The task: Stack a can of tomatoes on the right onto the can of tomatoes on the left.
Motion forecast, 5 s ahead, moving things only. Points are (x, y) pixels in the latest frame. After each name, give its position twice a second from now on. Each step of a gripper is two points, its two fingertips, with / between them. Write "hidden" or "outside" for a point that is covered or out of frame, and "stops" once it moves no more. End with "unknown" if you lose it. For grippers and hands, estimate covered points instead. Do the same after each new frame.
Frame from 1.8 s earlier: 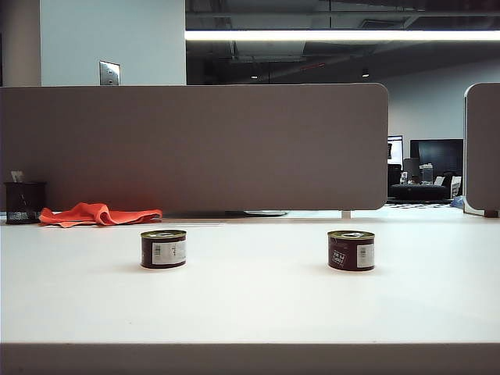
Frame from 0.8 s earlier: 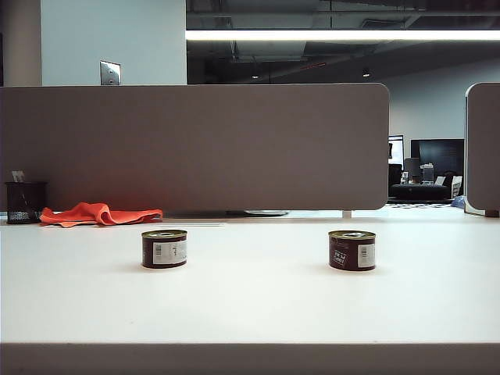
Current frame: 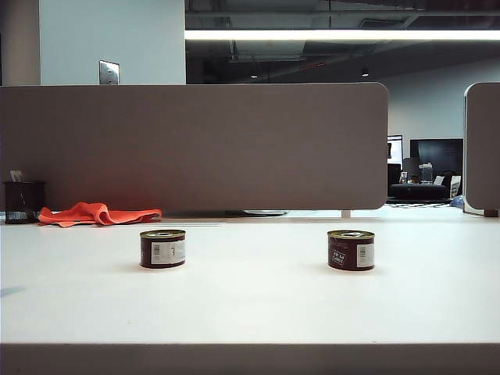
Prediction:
dark red tomato can: (352, 250) (352, 250) (352, 250) (352, 250) (352, 250) (352, 250) (354, 248) (296, 178) (222, 172) (169, 200) (163, 214)
right black gripper: outside outside (343, 151)/(399, 157) (331, 201)/(389, 205) (324, 230)/(378, 232) (329, 241)/(377, 241) (332, 240)/(376, 239) (276, 167)/(316, 170) (202, 162)/(242, 166) (147, 190)/(190, 193) (141, 205)/(185, 206)

